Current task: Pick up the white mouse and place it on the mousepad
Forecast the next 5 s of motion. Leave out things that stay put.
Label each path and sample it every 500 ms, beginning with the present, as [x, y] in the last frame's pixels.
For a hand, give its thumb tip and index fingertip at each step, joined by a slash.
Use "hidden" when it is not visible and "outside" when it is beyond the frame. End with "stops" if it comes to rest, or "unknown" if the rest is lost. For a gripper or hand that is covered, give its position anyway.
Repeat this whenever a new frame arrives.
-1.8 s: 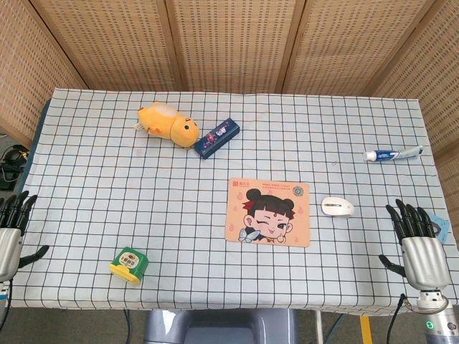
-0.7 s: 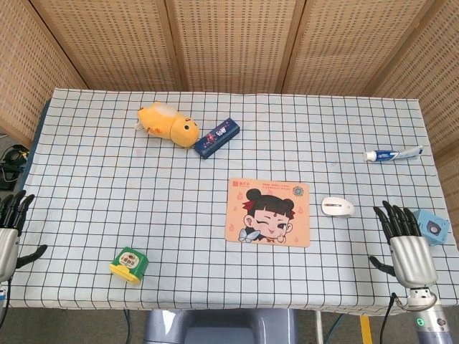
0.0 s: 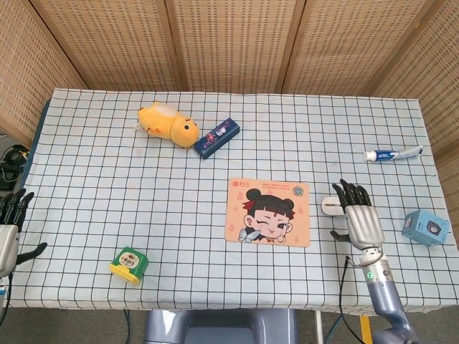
white computer mouse: [338, 207] [338, 207] [338, 207] [339, 204] [345, 200] [350, 198] [355, 201] [362, 204] [368, 205] stops
left robot hand: [47, 244]/[33, 193] [47, 243]/[34, 192] [48, 242]/[36, 191] [50, 242]/[38, 191] [52, 242]/[42, 191] stops
right robot hand: [331, 231]/[333, 184] [328, 227]/[331, 181] [326, 220]/[329, 180] [325, 212]/[328, 177] [331, 204]/[335, 169] [335, 196]/[341, 162] [341, 191]/[350, 157] [350, 188]/[359, 155] [357, 188]/[367, 155] [358, 188]/[368, 153] [347, 195]/[350, 156]

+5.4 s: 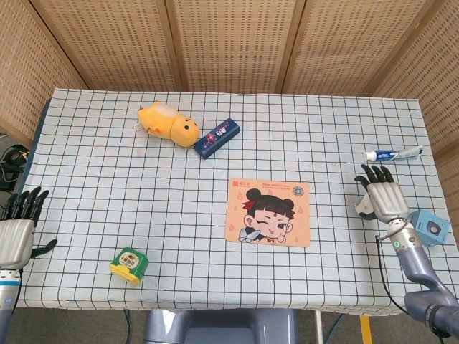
white computer mouse: [371, 206] [371, 206] [371, 206] [371, 206] [371, 206] [368, 205] [361, 201] [337, 194] [301, 198] [270, 207] [267, 211]
right robot hand: [360, 214]/[355, 179] [363, 216]/[357, 181] [367, 216]/[358, 182] [369, 216]/[359, 185] [370, 218]/[361, 189] [368, 218]/[360, 192] [360, 213]/[352, 189] [339, 206]/[327, 183] [305, 209]/[290, 187] [276, 220]/[259, 199] [273, 223]/[255, 204]

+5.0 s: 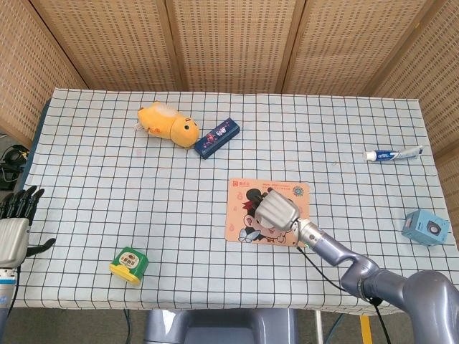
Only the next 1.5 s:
right robot hand: [273, 223]/[255, 204] [273, 224]/[253, 205] [289, 219]/[271, 195] [313, 210]/[297, 182]

